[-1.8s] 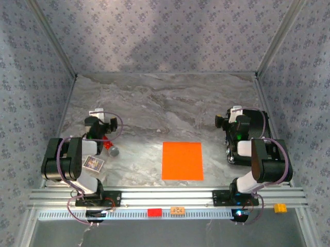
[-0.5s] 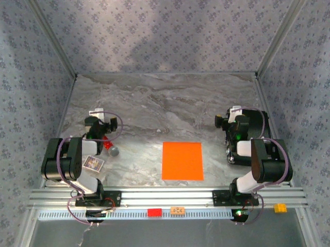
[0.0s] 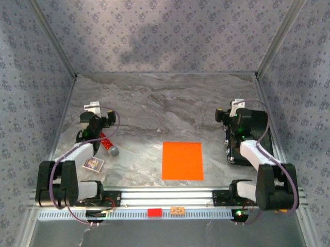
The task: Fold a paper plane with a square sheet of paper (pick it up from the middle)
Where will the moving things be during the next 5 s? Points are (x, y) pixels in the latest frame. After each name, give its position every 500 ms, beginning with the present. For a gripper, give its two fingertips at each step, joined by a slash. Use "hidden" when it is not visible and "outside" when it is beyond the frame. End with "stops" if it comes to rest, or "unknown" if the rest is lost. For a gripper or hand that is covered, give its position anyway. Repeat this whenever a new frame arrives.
orange square paper sheet: (182, 161) (182, 161) (182, 161) (179, 155) (175, 149) (171, 146) (171, 146) (171, 145) (169, 144) (167, 143) (167, 143)
robot's left gripper: (92, 113)/(110, 111) (99, 115)/(112, 109) (129, 127)/(143, 123) (130, 132)/(145, 128) (128, 123)/(144, 118) (133, 126)/(148, 122) (153, 141)/(168, 142) (161, 143)/(176, 147) (159, 143)/(175, 147) (157, 142)/(172, 145) (158, 140)/(174, 142)
robot's right gripper: (220, 110)/(239, 110) (207, 118)/(220, 124) (187, 141)/(197, 145) (182, 151)/(192, 155) (176, 138)/(184, 144) (173, 133)/(181, 139) (195, 132)/(203, 139) (197, 137)/(206, 145) (197, 141)/(207, 149) stops

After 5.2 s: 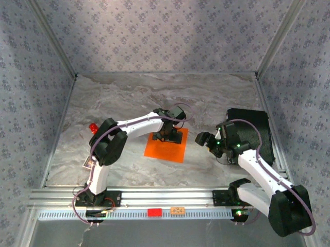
orange square paper sheet: (167, 143) (167, 143) (167, 143) (167, 143) (167, 143) (167, 143) (167, 143) (167, 143) (168, 144) (169, 142) (176, 137)
robot's left gripper: (160, 139)/(176, 142) (160, 142)/(175, 145) (160, 142)/(174, 145) (160, 142)/(173, 145) (160, 142)/(173, 145) (160, 141)/(175, 143) (159, 141)/(174, 144) (160, 141)/(174, 144) (163, 142)/(172, 144) (164, 141)/(170, 141) (172, 136)/(176, 134)

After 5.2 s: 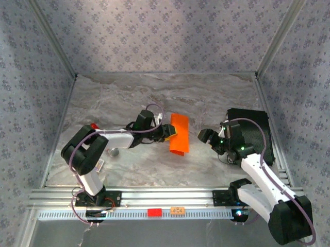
orange square paper sheet: (179, 134) (177, 139) (176, 143) (174, 144) (173, 144) stops
robot's left gripper: (174, 135)/(177, 133) (173, 141)/(176, 138) (169, 145)/(174, 143) (166, 145)/(173, 143) (162, 144)/(171, 143) (159, 144)/(170, 142) (158, 144)/(168, 143) stops
robot's right gripper: (199, 136)/(210, 144) (198, 134)/(208, 142) (195, 136)/(205, 144) (194, 137)/(205, 144) (194, 137)/(204, 144) (192, 139)/(203, 146) (191, 139)/(202, 146) (191, 139)/(202, 146) (190, 140)/(201, 147) (187, 142)/(196, 147) (179, 146)/(181, 147)

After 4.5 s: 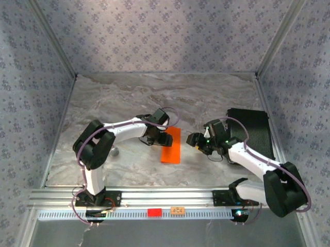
robot's right gripper: (187, 142)/(196, 147) (180, 146)/(181, 147) (178, 150)/(178, 150) (180, 151)/(181, 151) (180, 151)/(180, 151) (180, 150)/(180, 151) (197, 130)/(198, 130) (199, 138)/(200, 139) (199, 139)/(200, 140) (198, 140)/(199, 141) (188, 145)/(189, 145)

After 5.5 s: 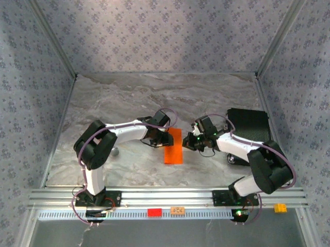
robot's left gripper: (163, 146)/(170, 145) (163, 146)/(170, 145) (163, 146)/(170, 145) (163, 146)/(170, 145) (163, 146)/(170, 145) (163, 146)/(170, 145) (159, 138)/(167, 137) (173, 136)/(173, 136) (174, 142)/(174, 142) (171, 145)/(171, 145) (171, 141)/(171, 141)

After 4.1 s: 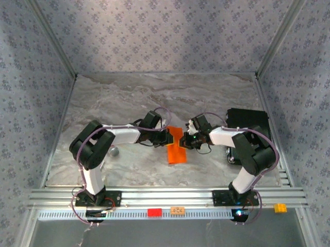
robot's left gripper: (174, 143)/(174, 143) (171, 145)/(171, 145) (170, 140)/(170, 140) (169, 139)/(169, 139) (170, 135)/(170, 135) (168, 134)/(168, 134) (166, 128)/(166, 128) (166, 126)/(166, 126) (172, 128)/(172, 128) (170, 129)/(170, 129) (166, 124)/(166, 124)

